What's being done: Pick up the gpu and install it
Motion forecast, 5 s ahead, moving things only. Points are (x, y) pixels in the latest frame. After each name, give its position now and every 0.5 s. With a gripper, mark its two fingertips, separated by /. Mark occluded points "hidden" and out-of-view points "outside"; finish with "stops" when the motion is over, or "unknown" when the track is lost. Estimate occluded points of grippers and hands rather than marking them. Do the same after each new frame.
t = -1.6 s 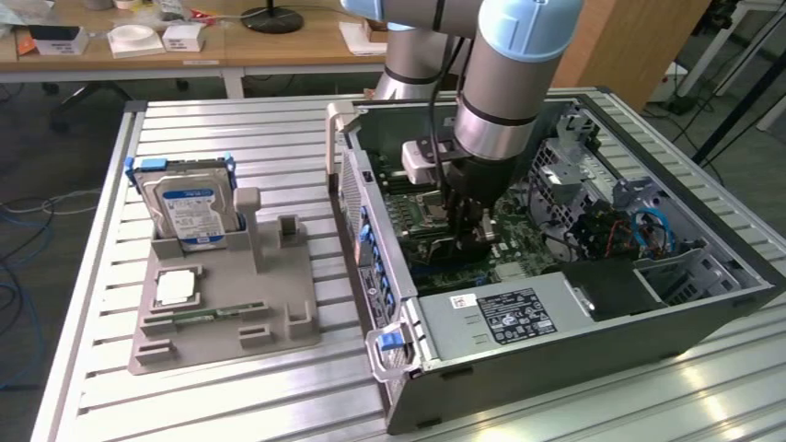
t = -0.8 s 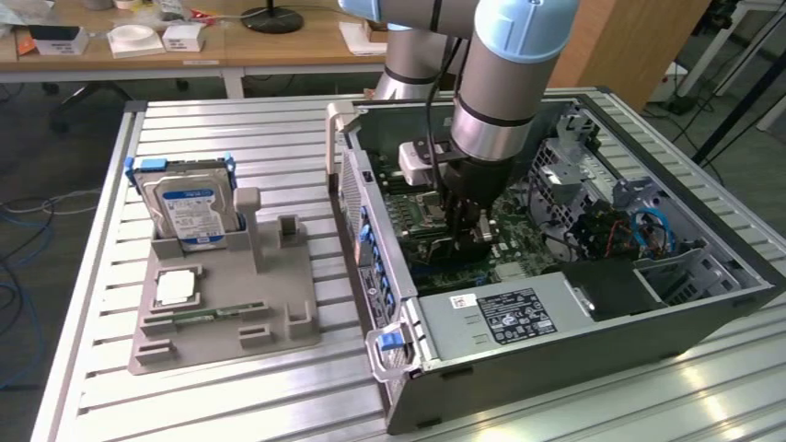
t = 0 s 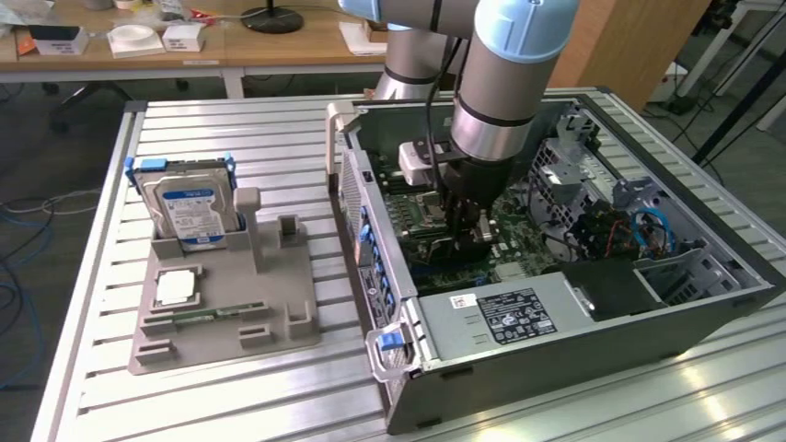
gripper: (448, 245)/(452, 255) (446, 240)/(454, 259) (445, 235)/(456, 260) (448, 223)/(461, 250) (450, 224)/(460, 246) (452, 230)/(457, 241) (455, 235)/(455, 235) stops

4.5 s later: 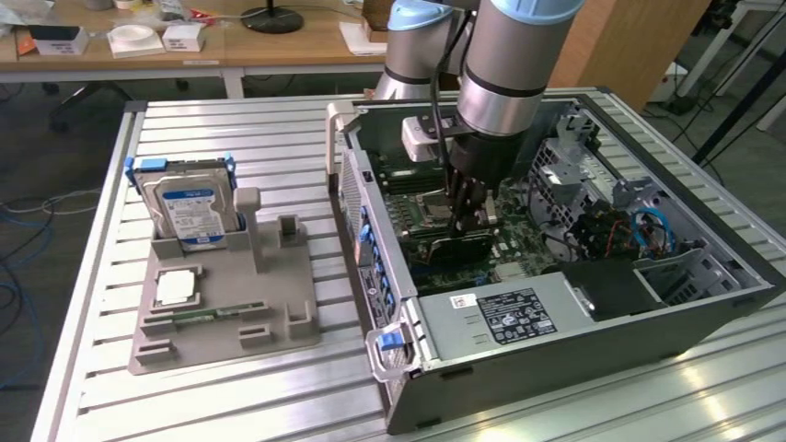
gripper: (455, 235)/(455, 236) (454, 238)/(454, 238) (453, 240)/(453, 240) (452, 242)/(453, 242) (452, 242)/(453, 242) (453, 233)/(453, 234) (443, 233)/(443, 233) (433, 234)/(434, 234) (427, 235)/(427, 235) (420, 231)/(420, 231) (407, 230)/(407, 231)

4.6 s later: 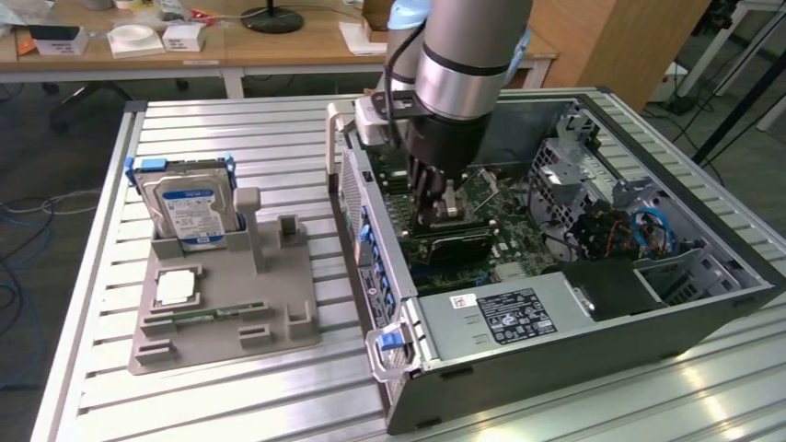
gripper: (418, 230)/(418, 231) (404, 230)/(404, 231) (397, 229)/(397, 229) (395, 228)/(395, 229) stops

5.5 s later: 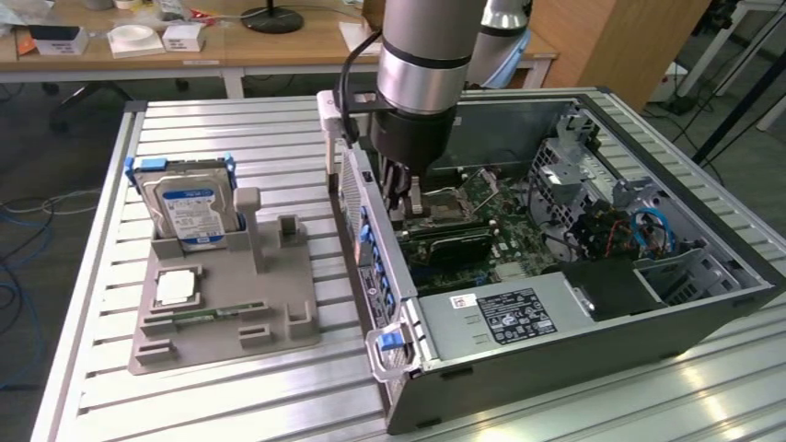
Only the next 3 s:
gripper: (390, 229)/(390, 229) (391, 228)/(391, 229) (399, 227)/(399, 227) (413, 224)/(413, 224) (429, 219)/(429, 219) (445, 216)/(445, 216) (460, 213)/(460, 213)

